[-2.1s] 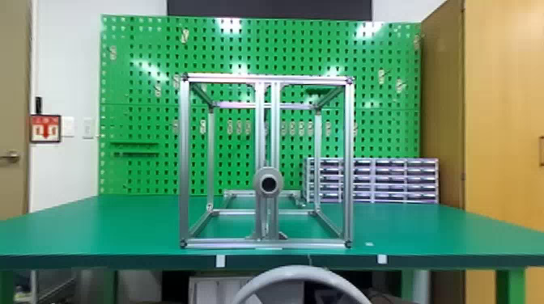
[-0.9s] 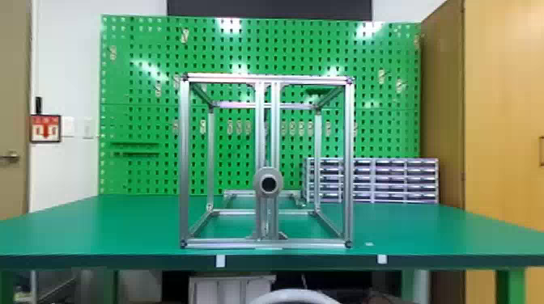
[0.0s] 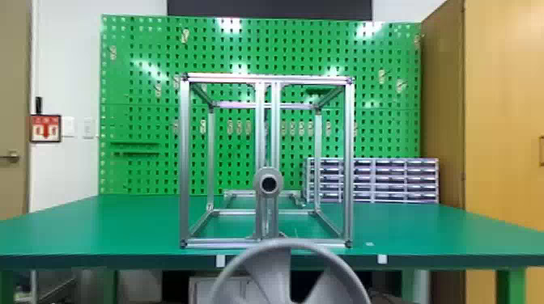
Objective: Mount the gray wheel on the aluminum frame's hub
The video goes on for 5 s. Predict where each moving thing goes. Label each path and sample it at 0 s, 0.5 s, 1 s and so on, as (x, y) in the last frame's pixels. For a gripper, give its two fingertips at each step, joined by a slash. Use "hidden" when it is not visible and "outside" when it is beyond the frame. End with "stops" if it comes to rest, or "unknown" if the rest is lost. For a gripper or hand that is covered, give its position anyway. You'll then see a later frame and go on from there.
gray five-spoke wheel: (287, 302) (283, 254) (284, 210) (276, 198) (274, 198) (275, 197) (275, 198) (274, 199) (274, 200) (271, 205) (267, 205)
robot's left gripper: outside outside outside outside outside outside (157, 299)/(207, 302) (186, 264)/(232, 259) (184, 236)/(227, 227) (182, 226)/(222, 213) (191, 211)/(221, 201)
robot's right gripper: outside (350, 251)/(356, 252) (351, 216)/(357, 218) (339, 204)/(344, 206) (337, 207)/(343, 209) (340, 205)/(345, 207) (340, 205)/(345, 207) (337, 206)/(343, 207) (337, 207)/(342, 208) (333, 210)/(339, 211) (331, 211)/(336, 212)

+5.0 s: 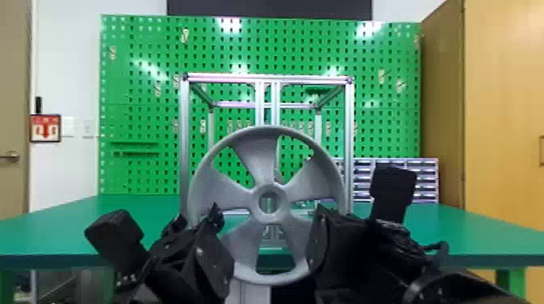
gray five-spoke wheel: (267, 205) (267, 200) (267, 197) (268, 194) (268, 194) (270, 191) (271, 188) (273, 185) stops
robot's left gripper: (191, 211)/(221, 201) (196, 208)/(215, 202) (201, 207)/(211, 204) (200, 204)/(210, 201) (200, 200)/(210, 197) (202, 197)/(211, 194) (204, 191)/(213, 189) (204, 189)/(213, 187) (202, 190)/(211, 188) (202, 185)/(211, 183) (200, 180)/(209, 178)
robot's right gripper: (331, 211)/(336, 212) (331, 207)/(337, 208) (331, 204)/(337, 206) (333, 204)/(338, 205) (333, 202)/(338, 204) (332, 203)/(338, 204) (331, 197)/(336, 199) (335, 193)/(340, 195) stops

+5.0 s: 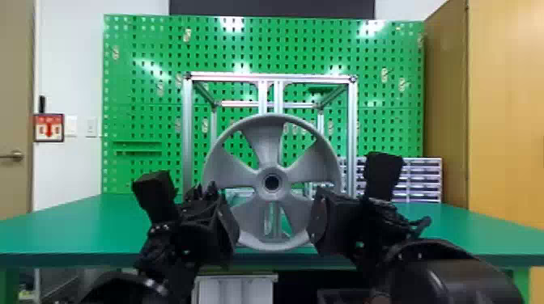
robot's left gripper: (200, 180)/(209, 178) (197, 177)/(206, 176) (196, 179)/(206, 177) (196, 180)/(211, 178) (188, 184)/(217, 179) (182, 189)/(226, 182) (182, 189)/(227, 182) (180, 189)/(226, 183) (165, 200)/(214, 195) (150, 223)/(202, 225) (130, 267)/(183, 275)
robot's right gripper: (335, 193)/(340, 194) (331, 196)/(336, 197) (331, 196)/(336, 197) (330, 196)/(339, 198) (324, 195)/(351, 200) (318, 196)/(362, 205) (318, 195)/(363, 205) (318, 194)/(363, 205) (326, 206)/(373, 219) (337, 241)/(387, 253) (352, 293)/outside

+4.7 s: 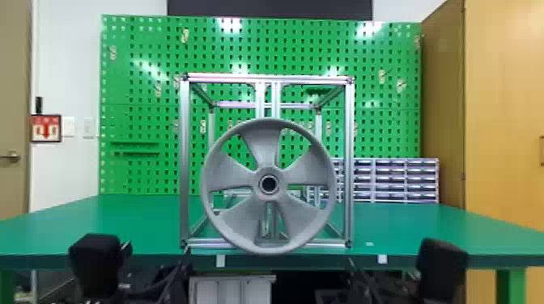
robot's left gripper: (142, 239)/(194, 244) (129, 281)/(180, 292) outside outside outside outside outside stops
robot's right gripper: (343, 260)/(396, 271) outside outside outside outside outside outside outside outside stops

